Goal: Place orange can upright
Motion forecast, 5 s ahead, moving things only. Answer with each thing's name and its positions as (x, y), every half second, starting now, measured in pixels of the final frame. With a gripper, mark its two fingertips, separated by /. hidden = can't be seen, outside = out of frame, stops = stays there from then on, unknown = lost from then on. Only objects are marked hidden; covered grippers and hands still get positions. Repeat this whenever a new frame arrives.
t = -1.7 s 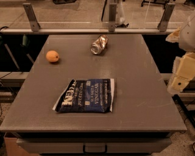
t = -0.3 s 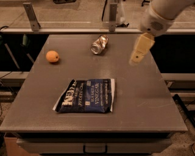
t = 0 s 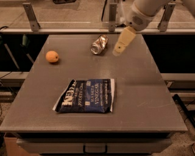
orange soda can: (100, 44) (100, 44) (100, 44) (100, 44) (100, 44) (100, 44) (100, 44) (100, 45) (100, 45) (100, 38) (100, 32)
robot gripper: (115, 55)/(130, 26) (113, 53)/(130, 26) (107, 50)/(127, 26) (98, 44)/(124, 27) (89, 36)/(122, 30) (86, 35)/(120, 37) (85, 38)/(116, 43) (87, 41)/(111, 47) (93, 44)/(109, 48) (92, 38)/(107, 40) (91, 31)/(105, 32)

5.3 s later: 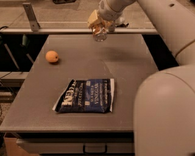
orange soda can: (98, 29) (97, 28) (95, 28) (92, 29) (89, 34) (87, 39) (87, 42) (88, 47) (90, 50) (92, 53) (91, 53)
robot gripper: (89, 27)/(104, 27) (87, 27)/(100, 24) (84, 27)/(96, 22) (82, 30)/(93, 23) (79, 35)/(89, 27) (77, 41)/(85, 31) (78, 45)/(85, 33) (80, 49)/(86, 37) (82, 53)/(88, 40) (84, 56)/(91, 42) (89, 62)/(99, 40)

